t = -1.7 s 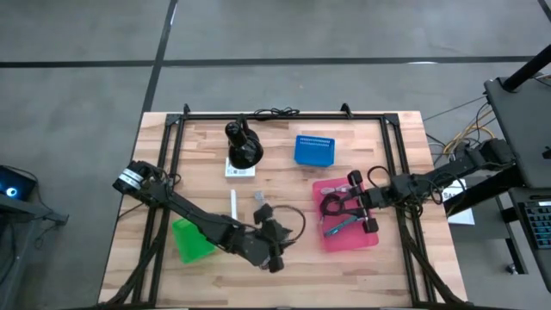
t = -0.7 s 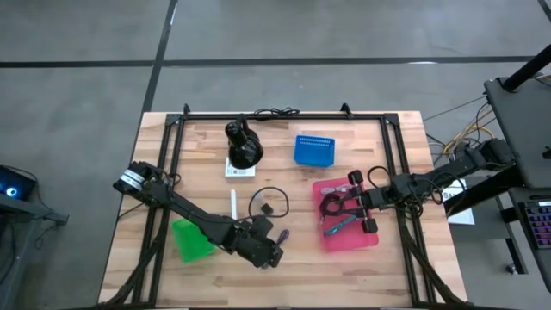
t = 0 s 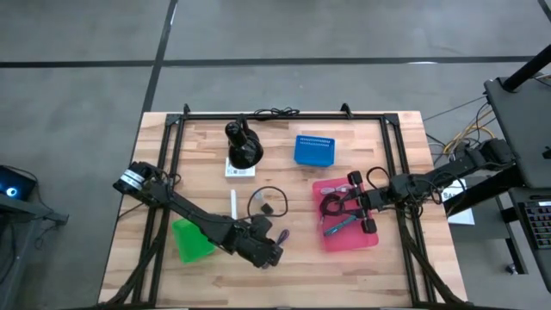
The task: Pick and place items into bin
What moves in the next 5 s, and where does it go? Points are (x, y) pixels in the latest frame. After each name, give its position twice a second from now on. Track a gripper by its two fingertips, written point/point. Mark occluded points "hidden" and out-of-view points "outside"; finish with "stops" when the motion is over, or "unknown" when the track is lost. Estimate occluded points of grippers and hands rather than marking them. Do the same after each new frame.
purple utility knife: (275, 249) (275, 249) (275, 249) (275, 249) (275, 249) (275, 249) (275, 249) (275, 249) (275, 249) (275, 256) (288, 256)
robot's left gripper: (272, 242)/(277, 246) (278, 247)/(284, 251) (276, 251)/(282, 256) (274, 250)/(279, 256) (271, 247)/(276, 252) (272, 247)/(277, 252) (273, 248)/(278, 253) (272, 250)/(276, 255) (271, 253)/(272, 253) (271, 259)/(271, 259) (289, 264)/(289, 264)

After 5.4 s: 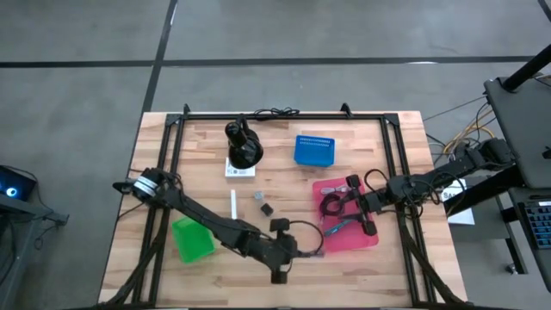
purple utility knife: (301, 254) (300, 226) (310, 213) (315, 205) (316, 203) (317, 202) (317, 202) (317, 201) (316, 200) (319, 199) (328, 194)
robot's left gripper: (301, 254)/(301, 254) (305, 222)/(305, 222) (311, 212)/(311, 212) (313, 203)/(313, 203) (314, 201)/(314, 201) (315, 200)/(315, 201) (314, 200)/(315, 201) (314, 200)/(315, 201) (314, 200)/(314, 201) (313, 197)/(316, 205) (312, 198)/(316, 206)
robot's right gripper: (335, 217)/(332, 208) (338, 223)/(333, 211) (333, 213)/(330, 199) (333, 212)/(330, 199) (331, 205)/(330, 191) (325, 208)/(323, 194) (322, 201)/(322, 190) (322, 198)/(322, 194) (321, 197)/(321, 196) (322, 197)/(322, 196) (334, 194)/(334, 194)

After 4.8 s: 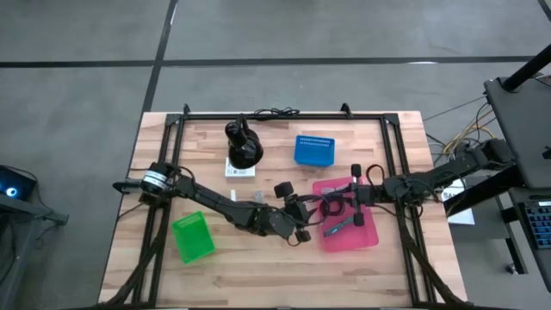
purple utility knife: (324, 197) (334, 190) (337, 190) (332, 195) (330, 199) (328, 205) (328, 212) (328, 218) (327, 225) stops
robot's left gripper: (313, 198)/(316, 206) (312, 198)/(316, 206) (312, 197)/(316, 206) (312, 198)/(316, 206) (312, 198)/(315, 207) (311, 198)/(315, 207) (311, 198)/(315, 206) (311, 198)/(315, 207) (311, 199)/(315, 208) (305, 209)/(308, 218) (285, 215)/(290, 222)
robot's right gripper: (329, 195)/(329, 195) (339, 188)/(339, 188) (341, 187)/(341, 187) (341, 198)/(341, 198) (340, 201)/(340, 201) (340, 205)/(340, 205) stops

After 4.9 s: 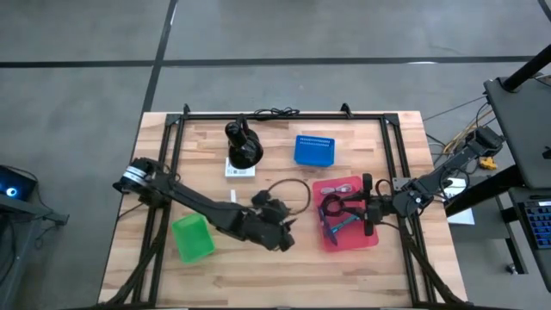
flat white box: (233, 206) (233, 206) hidden hidden hidden hidden hidden hidden (238, 206) (241, 208) (244, 209)
robot's left gripper: (291, 210)/(296, 218) (270, 216)/(277, 221) (248, 211)/(256, 214) (236, 207)/(244, 210) (230, 207)/(239, 209) (232, 209)/(240, 210) (233, 210)/(241, 211) (235, 210)/(239, 211) (236, 212)/(237, 213) (239, 214)/(240, 215) (242, 216)/(243, 217)

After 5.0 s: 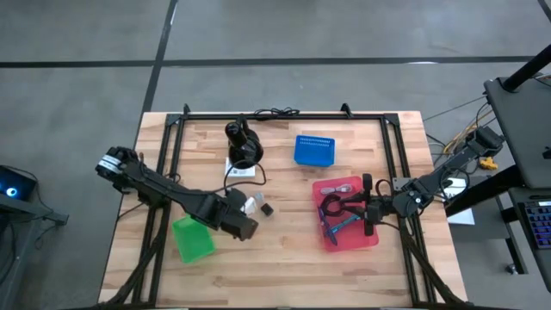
flat white box: (244, 209) (266, 213) (292, 205) (311, 208) (316, 209) (314, 189) (310, 168) (308, 158) (314, 153) stops
robot's left gripper: (242, 216)/(243, 217) (261, 216)/(262, 217) (279, 201)/(280, 202) (304, 211)/(304, 213) (306, 212)/(306, 213) (305, 187)/(306, 189) (302, 167)/(303, 168) (301, 156)/(302, 157) (308, 150)/(308, 151) stops
robot's right gripper: (339, 207)/(339, 203) (339, 206)/(339, 203) (339, 206)/(339, 203) (339, 206)/(339, 203) (339, 206)/(339, 203) (339, 206)/(339, 203) (340, 206)/(340, 203) (340, 197)/(341, 193) stops

